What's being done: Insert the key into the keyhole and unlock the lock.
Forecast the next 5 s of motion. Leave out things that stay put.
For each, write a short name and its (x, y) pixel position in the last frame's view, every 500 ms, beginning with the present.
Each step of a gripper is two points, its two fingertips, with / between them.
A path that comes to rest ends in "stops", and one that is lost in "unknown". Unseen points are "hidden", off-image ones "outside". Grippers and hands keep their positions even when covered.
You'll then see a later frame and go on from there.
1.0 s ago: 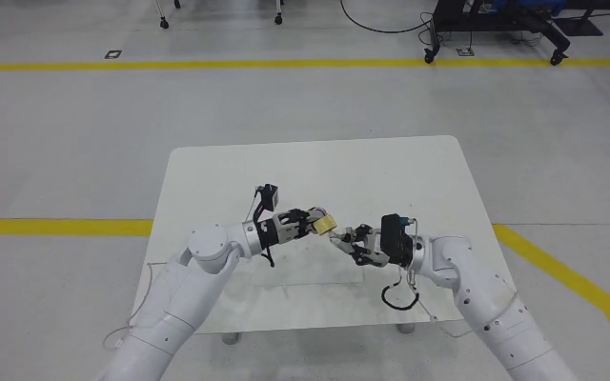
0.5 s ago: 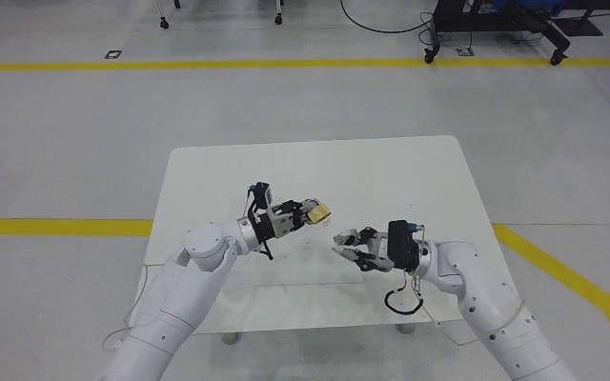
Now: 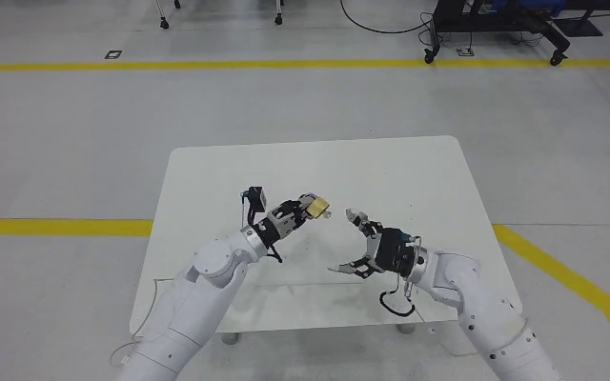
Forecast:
brass padlock: (315, 205) (319, 206) (323, 208) (326, 209) (327, 209) (330, 208) (331, 210) (325, 231) (319, 245) (314, 249) (314, 249)
small metal key: (324, 212) (328, 214) (333, 216) (336, 217) (337, 217) (342, 215) (344, 217) (334, 241) (325, 255) (322, 259) (321, 259)
robot's left gripper: (316, 198)/(316, 197) (322, 196)/(322, 196) (322, 197)/(322, 197) (327, 201)/(327, 200) (325, 198)/(325, 198) (324, 198)/(324, 198) (326, 203)/(326, 202) (325, 216)/(325, 216) (314, 235)/(314, 235) (288, 237)/(321, 228) (208, 208)/(252, 189)
robot's right gripper: (330, 272)/(348, 210) (327, 239)/(345, 210) (326, 233)/(344, 209) (335, 217)/(336, 216) (335, 218)/(336, 218) (341, 220)/(341, 219) (346, 216)/(351, 208) (347, 240)/(372, 192) (348, 243)/(373, 192) (348, 243)/(373, 192) (368, 212)/(406, 176)

